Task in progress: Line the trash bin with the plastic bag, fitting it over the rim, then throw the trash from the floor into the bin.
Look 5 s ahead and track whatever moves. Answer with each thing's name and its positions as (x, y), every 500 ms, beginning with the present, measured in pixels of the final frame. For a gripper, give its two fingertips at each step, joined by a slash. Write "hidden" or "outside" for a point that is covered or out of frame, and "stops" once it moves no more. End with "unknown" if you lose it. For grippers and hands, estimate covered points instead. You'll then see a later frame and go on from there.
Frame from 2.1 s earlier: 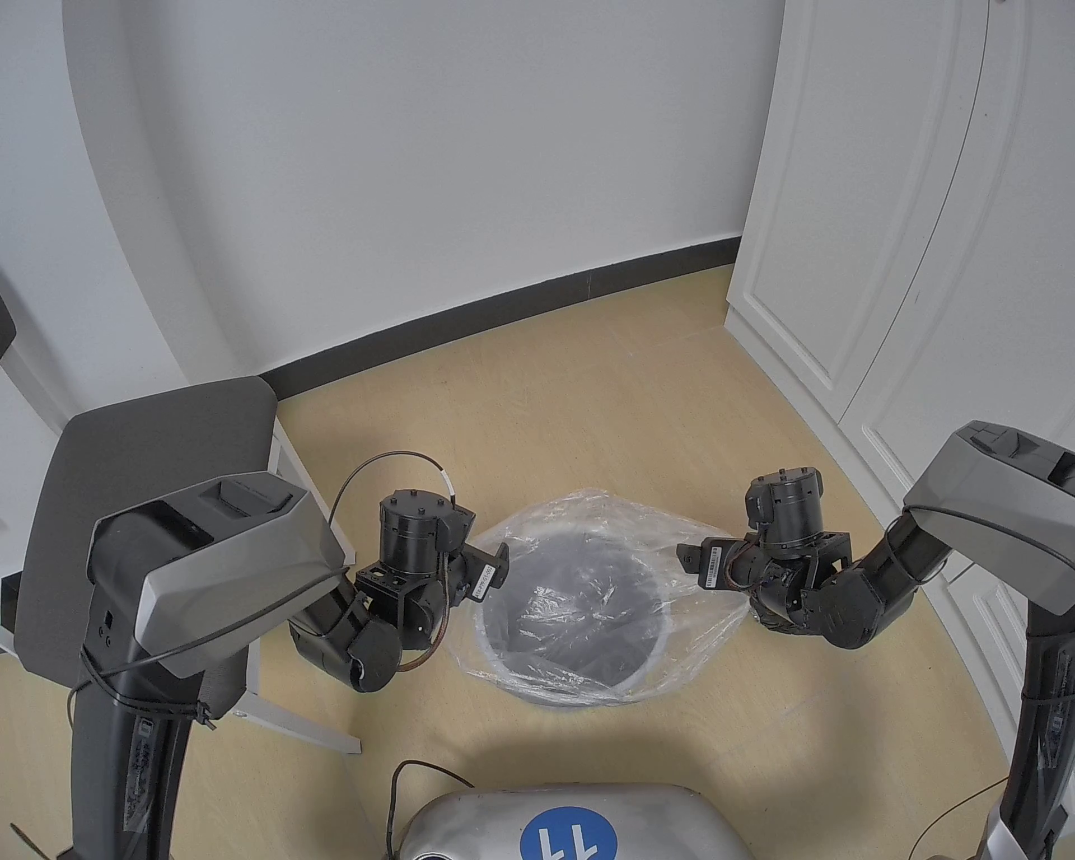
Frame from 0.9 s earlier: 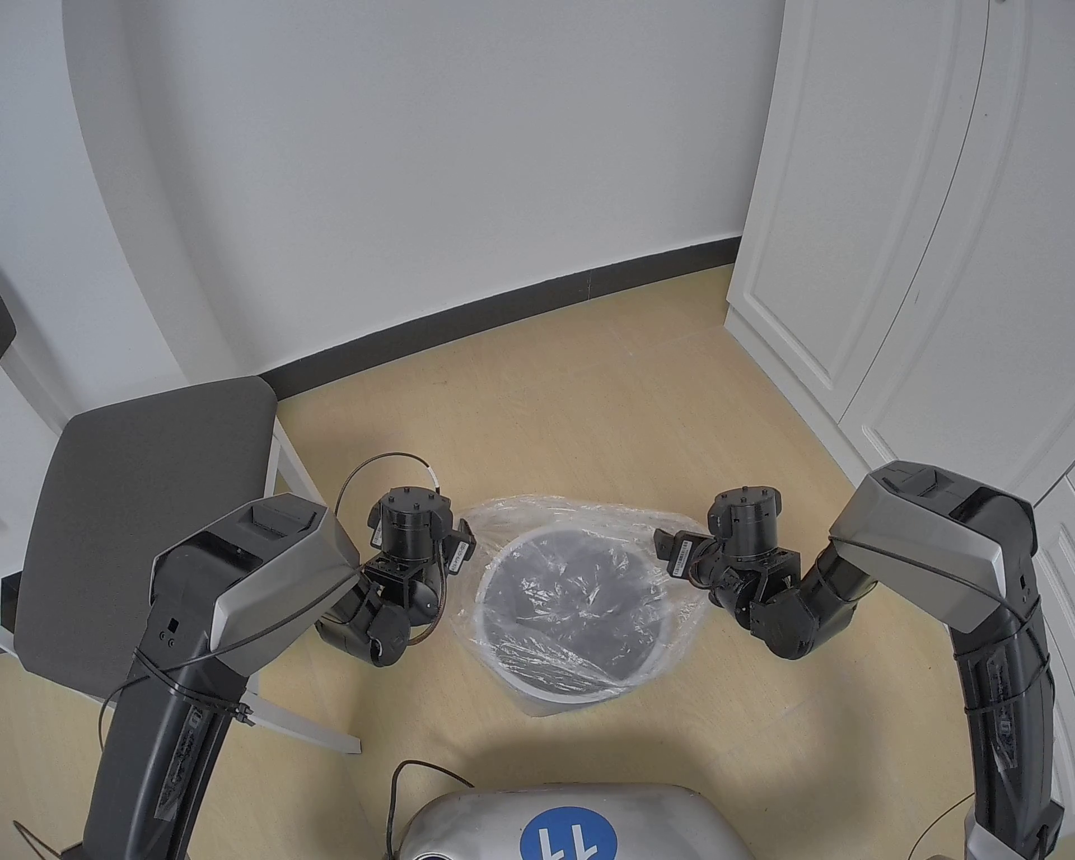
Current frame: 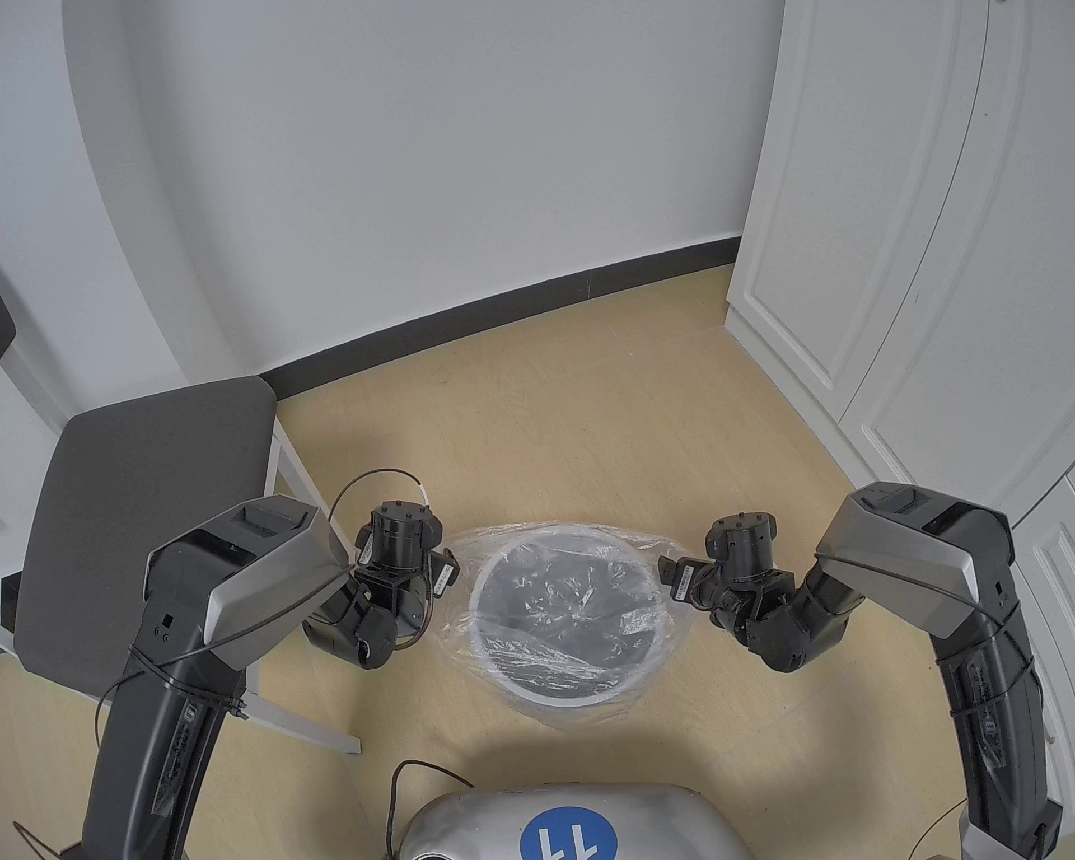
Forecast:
robot's left gripper: (378, 525)/(443, 552) (384, 506)/(453, 536) (384, 506)/(453, 537) (384, 502)/(453, 532) (384, 506)/(453, 536) (383, 533)/(448, 569) (385, 527)/(448, 555) (359, 543)/(420, 572) (352, 531)/(416, 563) (339, 462)/(412, 502) (304, 467)/(394, 528)
robot's right gripper: (664, 560)/(729, 571) (669, 533)/(736, 546) (672, 573)/(739, 581) (689, 552)/(751, 567) (669, 548)/(729, 570) (667, 553)/(727, 574) (661, 539)/(718, 564) (672, 558)/(730, 581) (688, 562)/(752, 579) (692, 551)/(763, 559) (688, 540)/(763, 547)

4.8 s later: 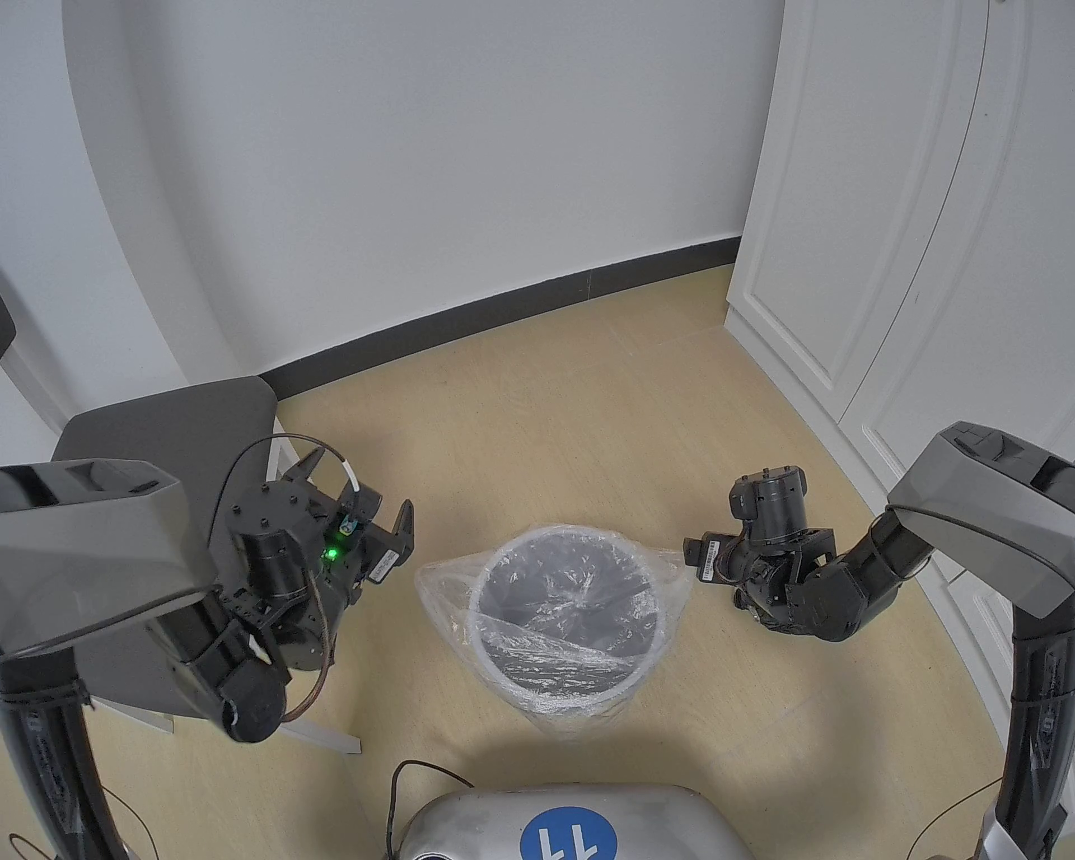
clear plastic bag: (558, 622) (558, 622) (558, 622) (558, 622) (558, 622) (548, 622) (492, 623) (493, 627) (537, 631) (554, 639) (554, 628)
gray trash bin with white rim: (566, 616) (566, 616) (566, 616) (566, 616) (566, 616) (554, 616) (494, 618) (496, 622) (543, 626) (563, 634) (563, 623)
robot's left gripper: (320, 453)/(403, 502) (262, 475)/(364, 548) (248, 470)/(358, 539) (238, 462)/(349, 530) (250, 471)/(358, 542) (263, 474)/(374, 549) (275, 463)/(384, 541) (284, 457)/(392, 535) (290, 463)/(397, 541) (289, 437)/(392, 517) (302, 444)/(400, 543)
robot's right gripper: (690, 542)/(762, 550) (685, 535)/(761, 542) (629, 534)/(710, 539) (575, 561)/(654, 569) (540, 576)/(617, 590) (522, 616)/(599, 625) (514, 639)/(596, 641) (511, 625)/(596, 628) (520, 636)/(605, 633) (565, 657)/(647, 622) (563, 614)/(647, 574)

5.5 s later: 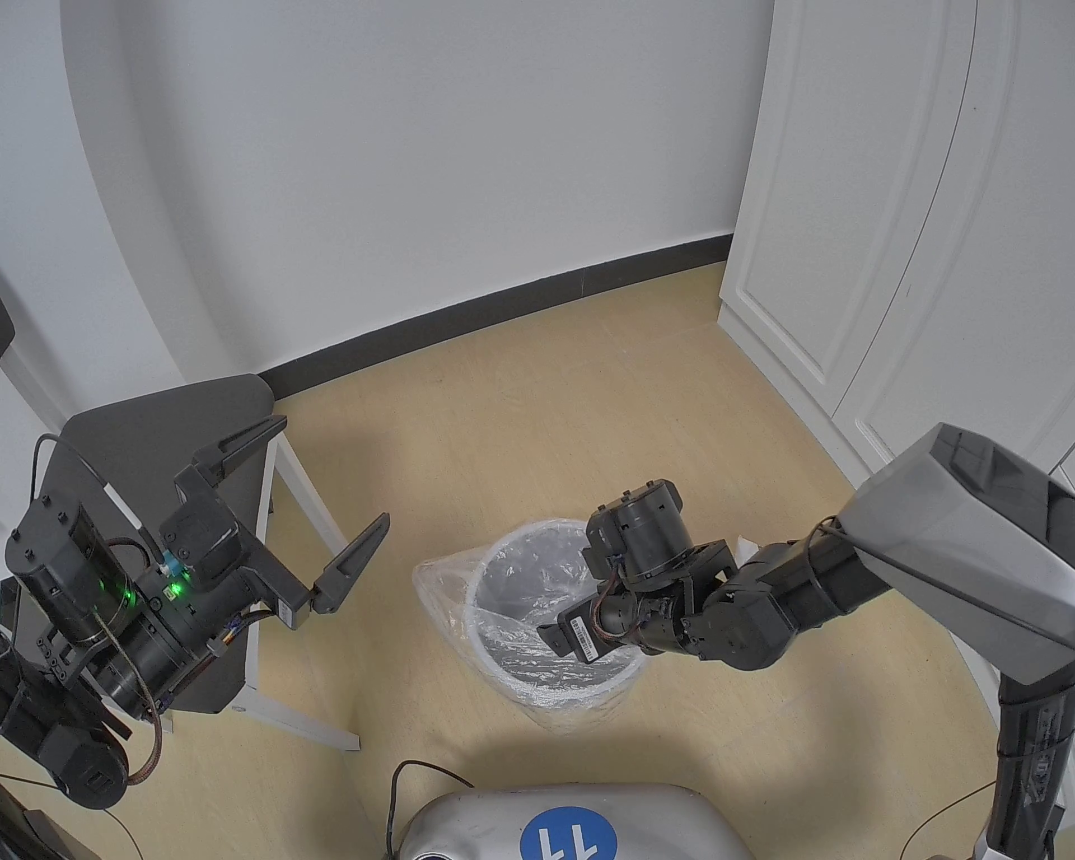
robot's left gripper: (281, 423)/(381, 516) (286, 428)/(382, 517) (286, 431)/(382, 520) (286, 431)/(382, 520) (288, 434)/(383, 525) (290, 434)/(384, 524) (289, 433)/(383, 523) (289, 437)/(383, 527) stops
robot's right gripper: (545, 629)/(620, 585) (530, 660)/(596, 616) (551, 652)/(555, 649) (519, 695)/(522, 692) (541, 722)/(544, 719) (562, 669)/(565, 667) (548, 659)/(551, 657) (531, 696)/(534, 694) (505, 726)/(508, 723) (488, 756)/(534, 714) (518, 797)/(590, 745)

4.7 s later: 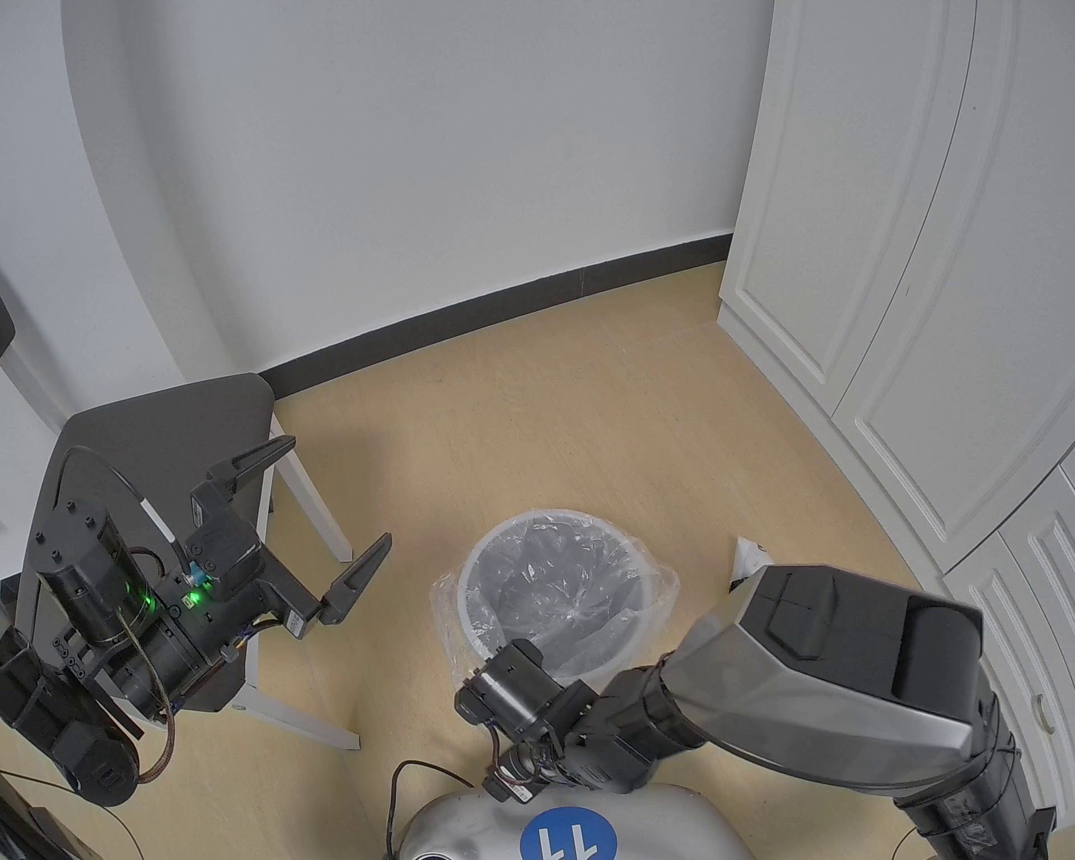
robot's left gripper: (291, 444)/(383, 536) (288, 442)/(381, 535) (267, 429)/(364, 522) (257, 424)/(355, 518) (259, 429)/(354, 528) (245, 420)/(346, 525) (246, 421)/(347, 527) (266, 455)/(367, 572) (266, 456)/(367, 575) (288, 473)/(384, 589) (296, 481)/(390, 597)
robot's right gripper: (492, 777)/(555, 722) (555, 789)/(634, 745) (637, 631)/(721, 618) (601, 581)/(678, 595) (593, 620)/(671, 628) (623, 655)/(701, 651) (656, 678)/(733, 664) (705, 644)/(777, 633) (706, 577)/(771, 582) (675, 570)/(737, 580) (666, 611)/(729, 615)

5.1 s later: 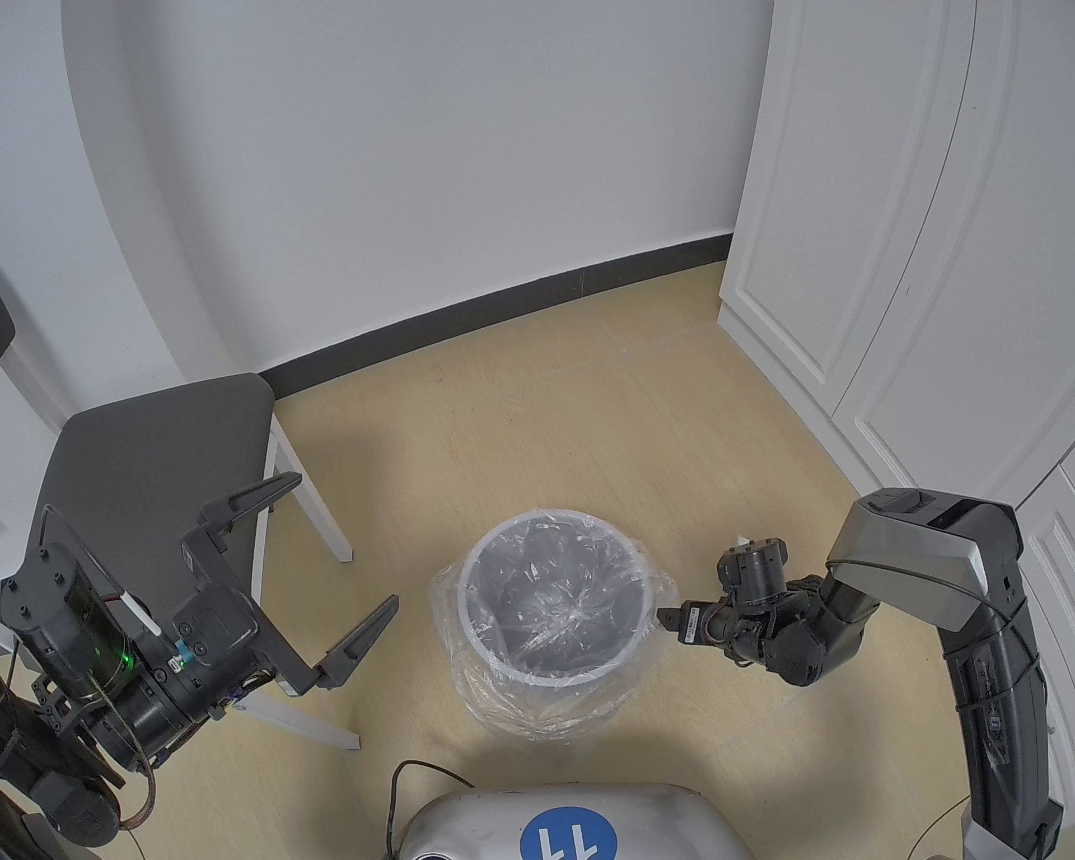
robot's left gripper: (296, 480)/(390, 596) (309, 482)/(399, 594) (319, 490)/(408, 600) (337, 499)/(424, 608) (346, 504)/(432, 615) (359, 514)/(442, 625) (361, 516)/(444, 627) (365, 526)/(446, 636) (364, 528)/(445, 637) (362, 526)/(443, 636) (354, 522)/(436, 630)
robot's right gripper: (664, 611)/(727, 615) (668, 581)/(728, 585) (660, 571)/(719, 573) (660, 541)/(716, 545) (651, 539)/(705, 548) (629, 540)/(683, 553) (626, 558)/(680, 571) (634, 576)/(689, 590) (632, 549)/(687, 564) (644, 543)/(700, 555) (667, 535)/(721, 549)

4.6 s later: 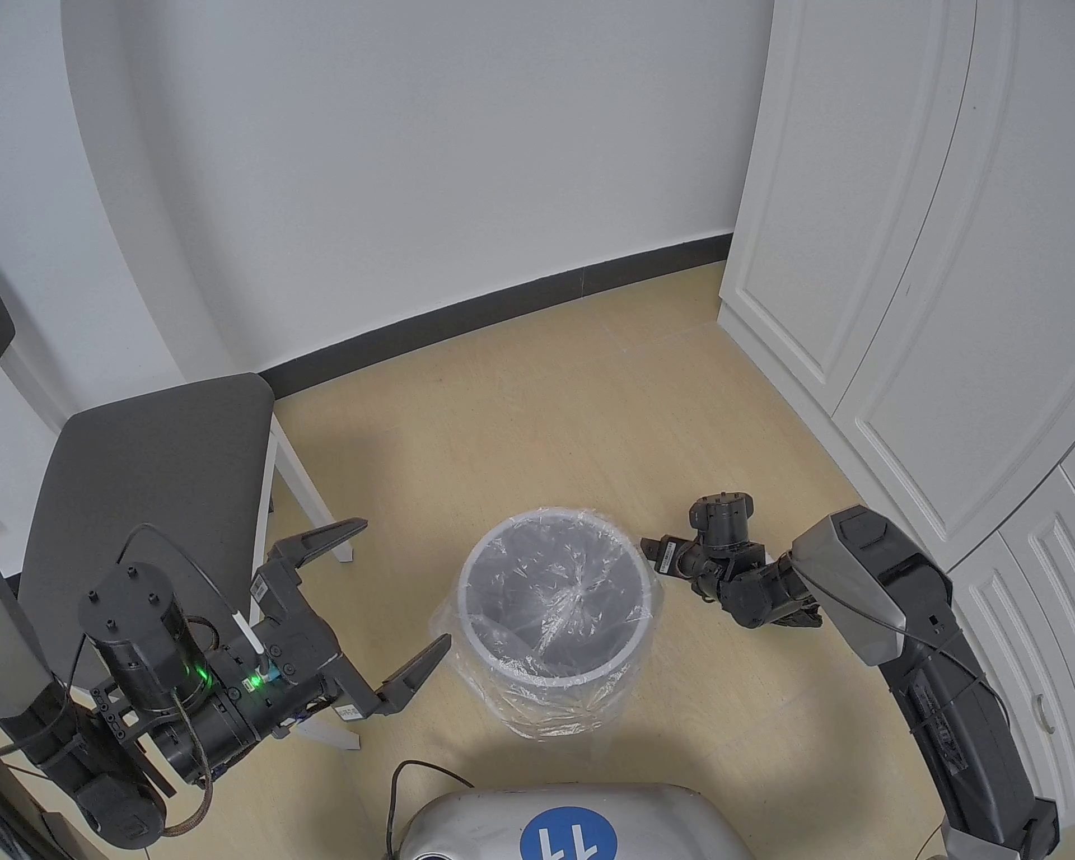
clear plastic bag: (549, 620) (549, 620) (549, 620) (549, 620) (549, 620) (550, 619) (553, 613) (557, 608) (552, 602) stops
gray trash bin with white rim: (554, 601) (554, 601) (554, 601) (554, 601) (554, 601) (554, 600) (555, 595) (556, 589) (549, 582) stops
robot's left gripper: (362, 526)/(443, 635) (355, 522)/(436, 630) (358, 525)/(438, 627) (391, 527)/(467, 598) (392, 580)/(456, 646) (418, 625)/(482, 690) (457, 655)/(515, 714) (452, 608)/(505, 662) (418, 583)/(467, 631) (412, 563)/(460, 606) (411, 566)/(457, 607)
robot's right gripper: (647, 542)/(704, 554) (667, 537)/(721, 550) (668, 549)/(722, 566) (669, 548)/(722, 566) (685, 503)/(739, 526) (736, 411)/(798, 430) (781, 380)/(842, 399) (790, 372)/(851, 391) (792, 375)/(853, 393) (797, 380)/(856, 397) (793, 390)/(852, 404)

